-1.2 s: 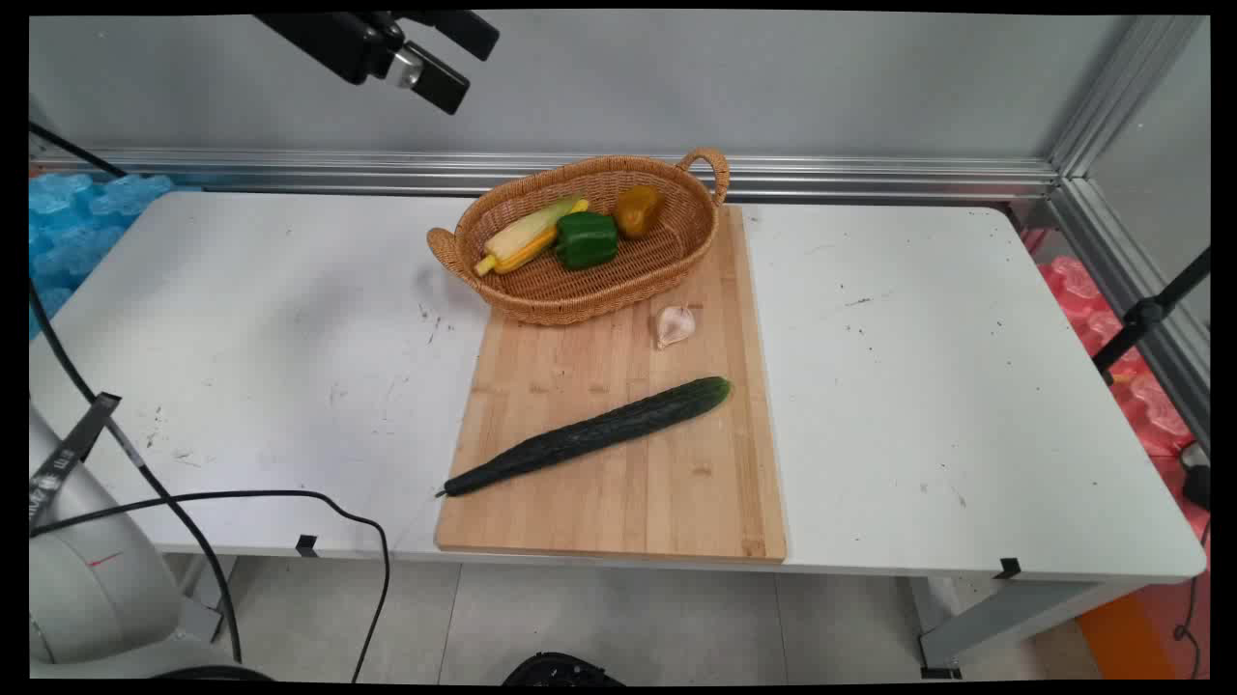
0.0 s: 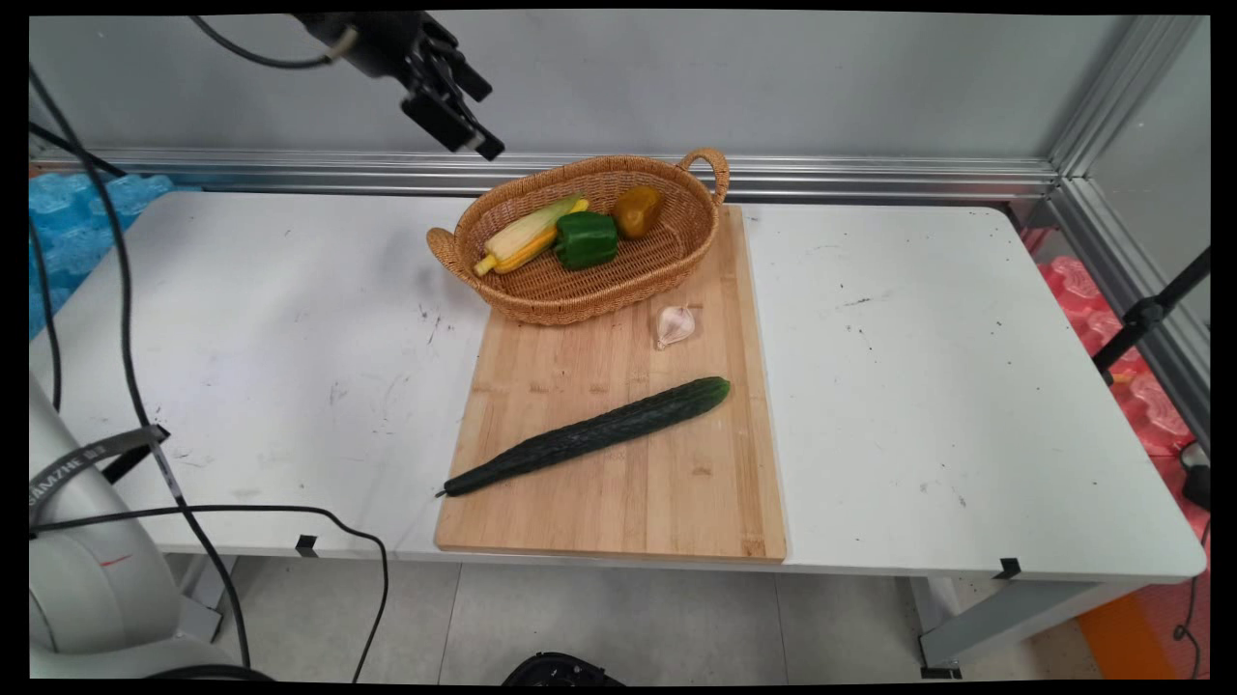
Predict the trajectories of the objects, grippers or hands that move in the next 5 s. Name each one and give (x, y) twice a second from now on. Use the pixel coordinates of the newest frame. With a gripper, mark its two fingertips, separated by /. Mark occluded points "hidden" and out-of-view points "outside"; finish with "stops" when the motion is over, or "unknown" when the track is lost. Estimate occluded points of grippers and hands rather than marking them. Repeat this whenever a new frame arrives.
green bell pepper: (586, 239) (586, 239) (586, 239) (586, 239) (586, 240) (587, 237) (586, 220) (588, 220) (586, 236) (579, 294) (582, 332)
black robot gripper: (493, 151)/(483, 91) (524, 185)/(511, 129) (554, 218)/(538, 166) (573, 243)/(560, 194) (584, 260)/(573, 215) (587, 255)/(580, 218) (586, 238)/(578, 201) (586, 241)/(578, 198) (580, 259)/(576, 213) (567, 317)/(572, 271) (572, 357)/(576, 311)

